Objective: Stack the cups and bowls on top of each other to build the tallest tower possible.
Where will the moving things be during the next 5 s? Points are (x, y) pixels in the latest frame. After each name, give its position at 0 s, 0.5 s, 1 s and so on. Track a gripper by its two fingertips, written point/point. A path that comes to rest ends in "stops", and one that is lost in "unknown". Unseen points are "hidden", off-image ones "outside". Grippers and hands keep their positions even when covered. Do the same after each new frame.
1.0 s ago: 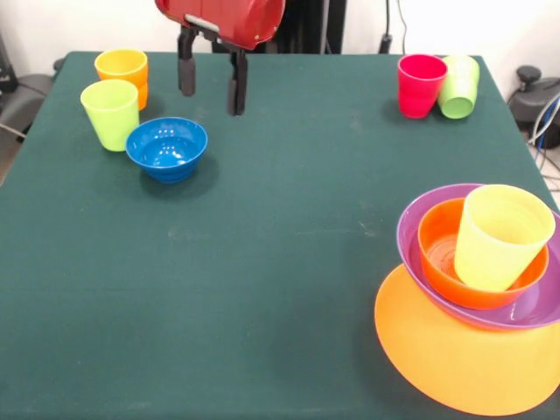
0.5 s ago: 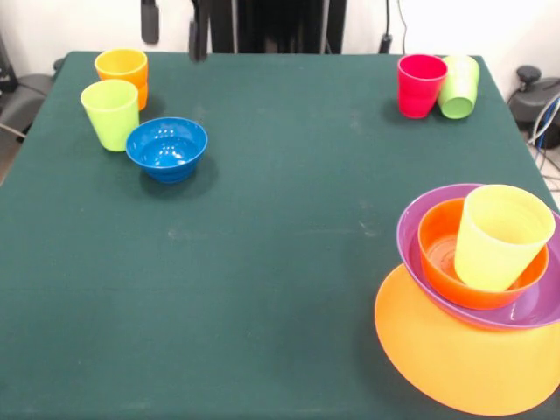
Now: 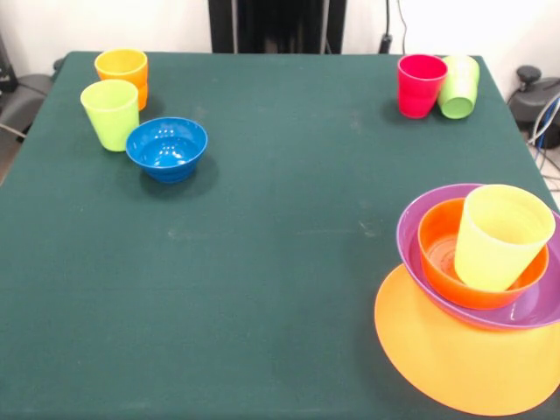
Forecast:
robot gripper: outside (232, 5)/(275, 16) (275, 42)/(320, 50) (323, 60)/(367, 67) (362, 57)/(407, 62) (397, 58)/(441, 63) (396, 65)/(439, 71) (419, 62)/(460, 70) (420, 66)/(459, 75) (403, 76)/(441, 87) (402, 75)/(439, 85)

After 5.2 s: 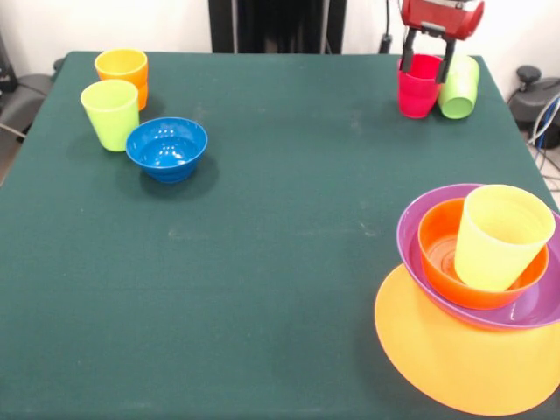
red plastic cup: (420, 85) (420, 85) (420, 85) (420, 81) (419, 72) (417, 66) (412, 66) (403, 69) (391, 76) (382, 72) (374, 69)
light green plastic cup: (458, 86) (458, 86) (458, 86) (459, 82) (462, 75) (466, 73) stops
robot gripper: (404, 72)/(440, 82) (414, 68)/(449, 78) (419, 71)/(452, 81) (422, 74)/(455, 84) (425, 73)/(456, 83) (423, 73)/(453, 84) (412, 73)/(441, 84) (398, 70)/(427, 84) (384, 67)/(412, 83) (386, 66)/(398, 80) (385, 67)/(394, 77)

